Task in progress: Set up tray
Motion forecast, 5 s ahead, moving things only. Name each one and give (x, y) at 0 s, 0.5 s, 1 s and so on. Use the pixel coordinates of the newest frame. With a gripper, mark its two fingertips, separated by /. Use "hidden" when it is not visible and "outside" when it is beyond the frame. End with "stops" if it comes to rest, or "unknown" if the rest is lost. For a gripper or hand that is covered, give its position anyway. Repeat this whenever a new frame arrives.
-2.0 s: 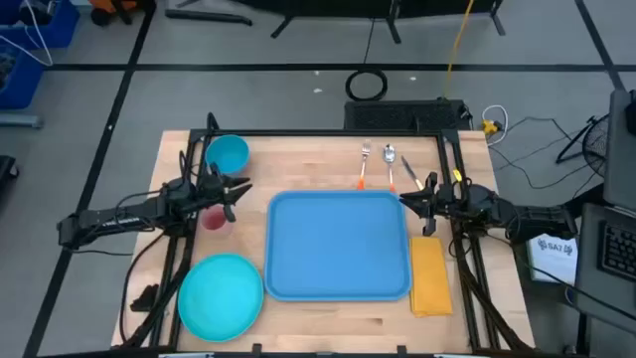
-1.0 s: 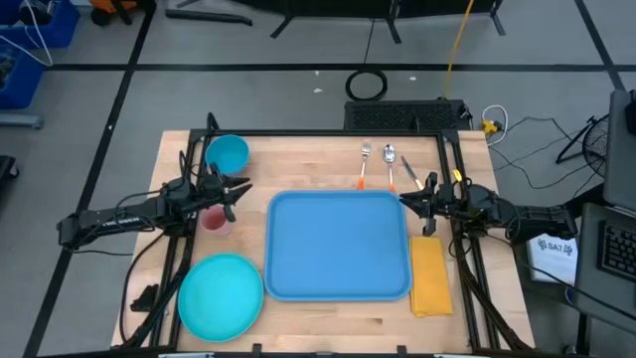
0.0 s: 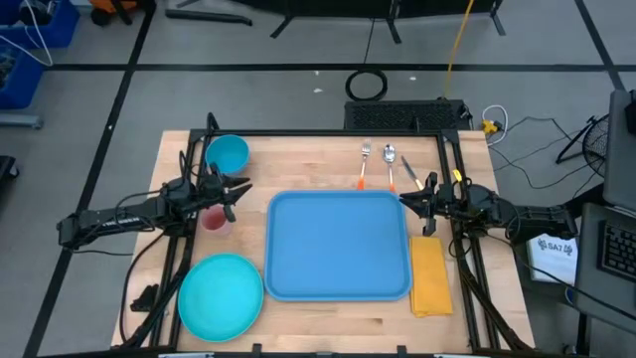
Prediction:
robot's left gripper: (251, 180)/(253, 185) (251, 180)/(253, 185) (251, 180)/(253, 185) (251, 180)/(253, 185) (249, 176)/(251, 182) (247, 174)/(248, 178) (220, 183)/(225, 184) (206, 197)/(211, 200) (204, 206)/(208, 210) (204, 210)/(208, 213) (208, 208)/(209, 208)

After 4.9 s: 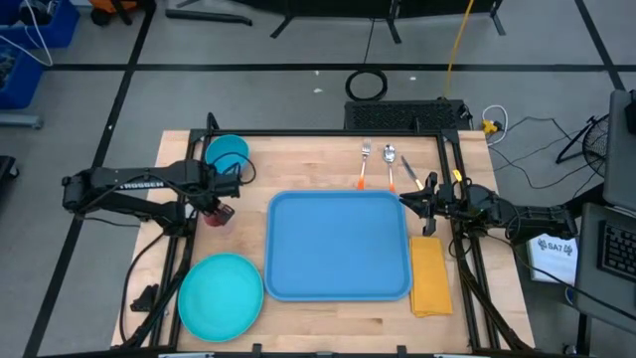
pink cup: (218, 220) (235, 212) (265, 201) (280, 210) (281, 207) (282, 207) stops
robot's left gripper: (206, 208)/(207, 208) (221, 201)/(221, 201) (255, 191)/(255, 191) (270, 200)/(270, 200) (275, 196)/(275, 196) (273, 198)/(273, 198) (274, 198)/(276, 200) (274, 198)/(277, 200) (276, 194)/(278, 197) (248, 244)/(249, 247) (248, 262)/(248, 266)

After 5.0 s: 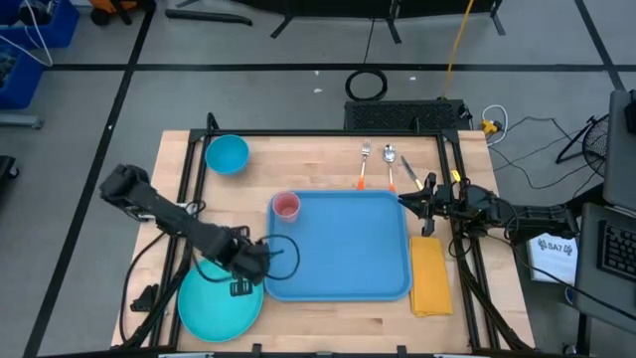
teal plate: (221, 296) (221, 296) (221, 296) (221, 296) (226, 307) (269, 292) (294, 270) (305, 261) stops
robot's left gripper: (248, 262)/(248, 266) (242, 256)/(241, 260) (244, 248)/(243, 261) (240, 254)/(239, 268) (236, 264)/(236, 264) (258, 251)/(258, 251) (280, 226)/(280, 226) (284, 220)/(284, 220) (289, 222)/(290, 225) (292, 220)/(292, 225) (250, 175)/(253, 178)

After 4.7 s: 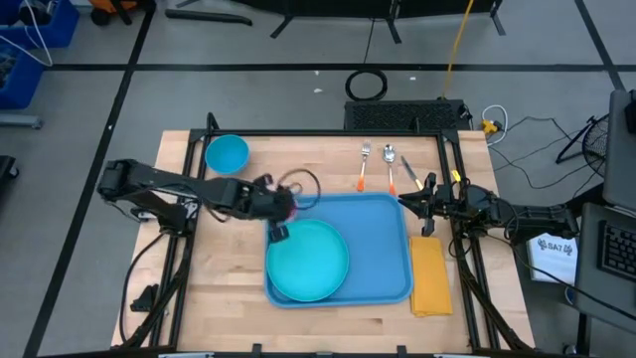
blue bowl: (227, 155) (227, 155) (227, 155) (227, 155) (230, 153) (267, 137) (288, 175) (288, 220) (290, 238) (296, 246) (302, 254)
robot's left gripper: (286, 205)/(288, 209) (239, 171)/(242, 173) (234, 168)/(238, 169) (232, 169)/(240, 174) (241, 168)/(242, 168) (272, 153)/(272, 153) (283, 189)/(283, 190) (275, 254)/(275, 255) (286, 266)/(285, 266) (291, 273)/(291, 273) (301, 278)/(300, 281)

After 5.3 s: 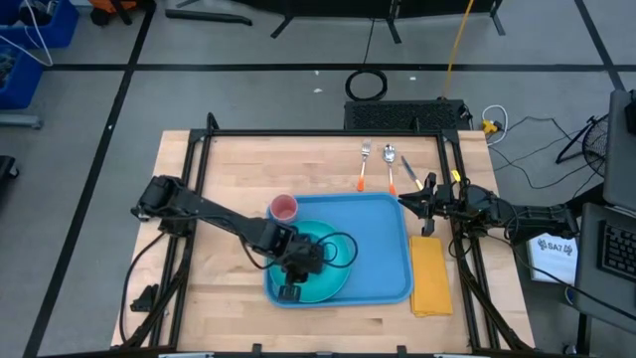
yellow napkin: (430, 276) (430, 276) (430, 276) (430, 276) (430, 276) (430, 276) (430, 276) (430, 276) (430, 276) (429, 266) (428, 258)
robot's left gripper: (308, 277)/(307, 280) (296, 251)/(295, 251) (261, 213)/(261, 213) (251, 199)/(251, 199) stops
robot's right gripper: (399, 199)/(399, 196) (399, 199)/(399, 196) (398, 199)/(399, 196) (398, 199)/(399, 196) (398, 199)/(399, 196) (405, 191)/(405, 189) (401, 195)/(401, 193) (412, 214)/(412, 213) (423, 260)/(423, 260) (429, 256)/(429, 256) (426, 237)/(426, 237)

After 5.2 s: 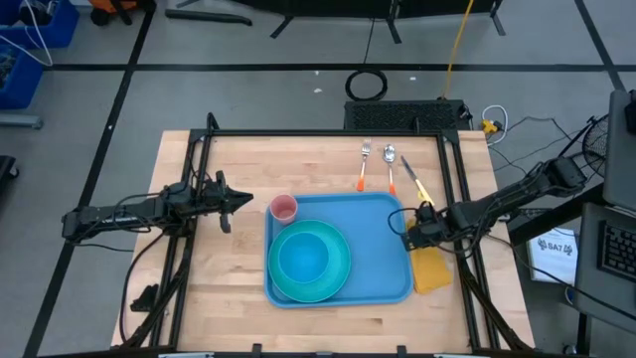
robot's right gripper: (426, 237)/(426, 237) (411, 236)/(412, 236) (403, 215)/(403, 215) (392, 213)/(395, 211) (386, 179)/(391, 175) (405, 201)/(416, 197) (418, 214)/(430, 211) (418, 225)/(431, 224) (420, 225)/(432, 224) (427, 231)/(427, 231) (419, 230)/(420, 230)

